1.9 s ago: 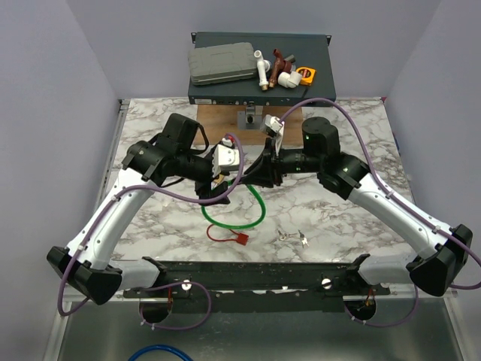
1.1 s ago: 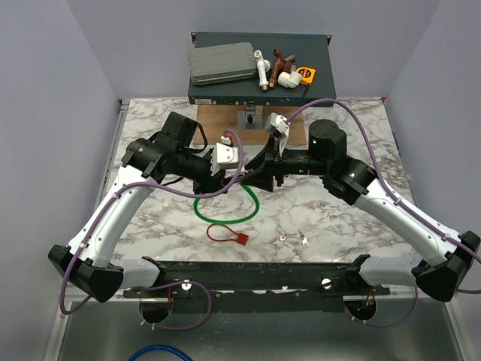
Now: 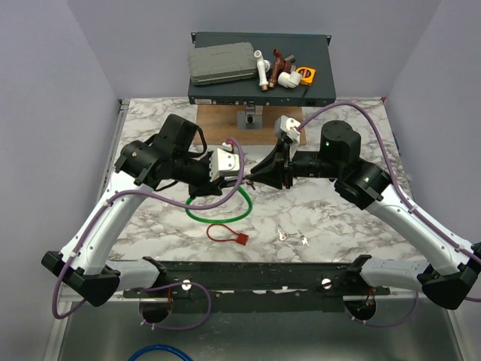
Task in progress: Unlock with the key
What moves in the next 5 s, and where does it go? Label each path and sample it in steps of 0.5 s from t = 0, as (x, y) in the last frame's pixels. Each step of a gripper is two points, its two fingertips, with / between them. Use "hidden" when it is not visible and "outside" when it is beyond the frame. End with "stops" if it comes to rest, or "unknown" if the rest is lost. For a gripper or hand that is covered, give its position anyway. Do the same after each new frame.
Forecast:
green cable lock: (219, 200) (219, 201) (215, 202) (214, 200) (211, 191) (212, 178) (217, 165) (222, 154) (224, 152) (226, 147) (229, 150)
silver cable lock keys: (250, 182) (250, 183) (249, 183) (250, 178) (251, 172) (250, 168) (247, 163) (246, 159) (253, 155) (255, 144) (258, 138)
robot's left gripper: (223, 190)/(223, 193) (223, 192)/(223, 194) (221, 191)/(221, 194) (223, 193)/(223, 195) (223, 180)/(224, 183) (215, 157)/(215, 160) (216, 148)/(216, 151) (214, 141)/(214, 144) (221, 137)/(222, 140) (221, 133)/(222, 136) (227, 140)/(228, 143)
robot's right gripper: (249, 177)/(250, 171) (247, 177)/(248, 176) (246, 177)/(246, 177) (246, 174)/(246, 174) (247, 166)/(247, 166) (241, 157)/(241, 157) (244, 155)/(244, 155) (241, 156)/(241, 156) (247, 150)/(246, 151) (265, 144)/(262, 141) (267, 154)/(267, 140)

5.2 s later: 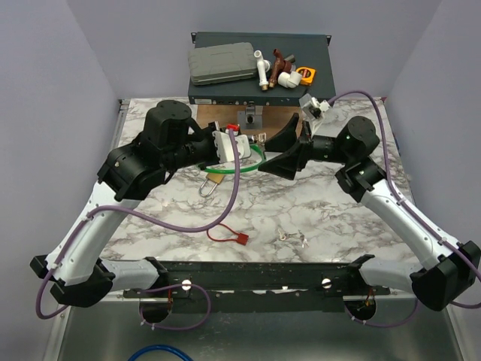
green cable lock: (230, 155) (234, 159) (233, 160) (212, 162) (180, 173) (171, 180) stops
silver cable lock keys: (262, 140) (266, 137) (252, 126) (214, 122) (173, 132) (161, 138) (161, 138) (178, 148) (182, 147) (183, 147) hidden
robot's left gripper: (232, 141)/(233, 144) (235, 143)/(236, 146) (223, 129)/(224, 133) (181, 136)/(183, 138) (156, 152)/(158, 153) (150, 156)/(152, 157) (144, 151)/(148, 152) (146, 149)/(162, 154) (149, 149)/(170, 157) (178, 172)/(195, 186) (192, 171)/(205, 192)
robot's right gripper: (258, 165)/(258, 148) (251, 160)/(251, 159) (261, 169)/(261, 168) (233, 165)/(234, 164) (192, 175)/(192, 174) (185, 183)/(188, 180) (187, 193)/(198, 185) (202, 176)/(219, 164) (256, 182)/(276, 177) (276, 215)/(293, 212) (275, 230)/(289, 227)

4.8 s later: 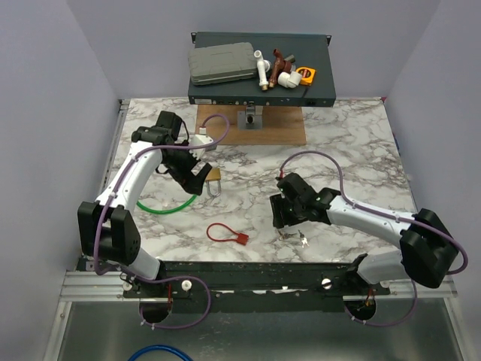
small keys on a ring: (286, 235) hidden hidden (275, 230) (270, 219) (256, 197) (249, 182) (248, 183) (248, 184) (241, 171) (228, 182)
robot's left gripper: (187, 176)/(201, 193) (194, 173)/(204, 197) (194, 175)/(203, 200) (194, 173)/(203, 200) (197, 166)/(204, 194) (223, 169)/(223, 200) (242, 170)/(242, 192) (243, 171)/(244, 191) (244, 180)/(244, 183) (241, 169)/(241, 170) (228, 176)/(228, 177)
robot's right gripper: (275, 223)/(289, 220) (276, 235)/(290, 233) (277, 236)/(287, 234) (278, 227)/(278, 227) (274, 218)/(274, 218) (261, 196)/(262, 196) (253, 183)/(254, 183) (253, 183)/(253, 183) (252, 181)/(252, 181) (250, 181)/(264, 169) (248, 183)/(257, 166)

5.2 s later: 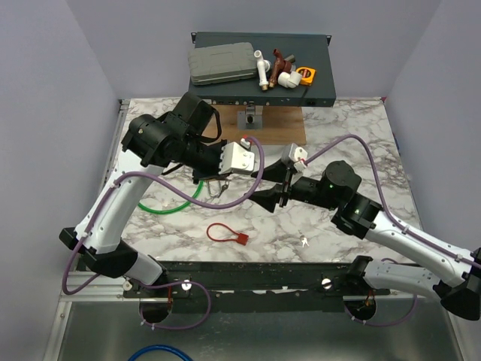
small keys on a ring: (224, 187) (232, 185) (234, 189) (235, 192) (242, 193) (257, 198) (273, 194) (282, 187) (287, 184) (289, 181) (291, 182)
robot's left gripper: (226, 178)/(226, 179) (230, 183)/(230, 183) (232, 184)/(231, 185) (232, 185)/(232, 185) (226, 165)/(226, 189) (218, 173)/(215, 191) (218, 168)/(212, 184) (220, 159)/(218, 174) (229, 172)/(226, 187) (229, 170)/(235, 184) (226, 181)/(237, 188)
robot's right gripper: (244, 192)/(251, 174) (235, 188)/(237, 176) (232, 186)/(234, 179) (232, 185)/(232, 184) (242, 189)/(242, 189) (257, 192)/(257, 192) (275, 187)/(275, 186) (284, 177)/(284, 177) (289, 173)/(289, 173) (291, 174)/(291, 174) (293, 170)/(293, 170)

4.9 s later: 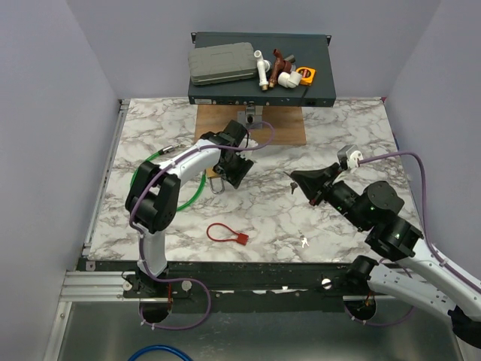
brass padlock: (215, 180) hidden hidden hidden hidden (226, 195) stops
small keys on a ring: (291, 182) (289, 180) (288, 177) (288, 176) (291, 176) (292, 177) (287, 178) (285, 180) (270, 182) (255, 184) (253, 185)
robot's left gripper: (227, 179)/(237, 187) (218, 188)/(228, 193) (228, 196)/(229, 196) (228, 208)/(229, 210) (220, 186)/(229, 196) (216, 168)/(226, 189) (208, 173)/(215, 197) (231, 171)/(234, 196) (247, 143)/(242, 177) (250, 165)/(244, 190) (251, 172)/(248, 186)
robot's right gripper: (293, 171)/(293, 170) (291, 170)/(291, 170) (288, 168)/(288, 168) (289, 168)/(289, 168) (292, 167)/(292, 166) (292, 165)/(292, 165) (284, 167)/(285, 167) (287, 170)/(288, 170) (269, 177)/(269, 177) (255, 176)/(255, 176) (253, 173)/(253, 173)

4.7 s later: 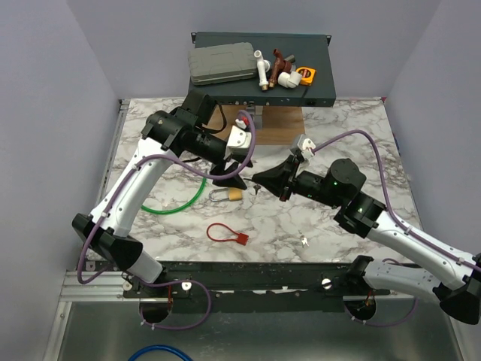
small keys on a ring: (254, 186) (253, 185) (252, 184) (252, 187) (251, 190) (250, 192) (249, 192) (257, 190) (269, 187) (282, 183) (283, 182)
robot's left gripper: (252, 167)/(247, 187) (251, 178)/(249, 184) (248, 181)/(248, 182) (245, 185)/(245, 186) (244, 189)/(244, 189) (244, 189)/(244, 190) (244, 189)/(244, 190) (235, 167)/(236, 196) (228, 178)/(238, 199) (230, 182)/(243, 199) (225, 189)/(239, 202)
robot's right gripper: (253, 175)/(253, 175) (253, 172)/(253, 172) (251, 178)/(254, 170) (249, 185)/(253, 172) (249, 184)/(250, 181) (248, 183)/(249, 182) (248, 184)/(248, 184) (258, 187)/(258, 187) (285, 184)/(285, 184) (286, 177)/(287, 177) (283, 174)/(283, 174)

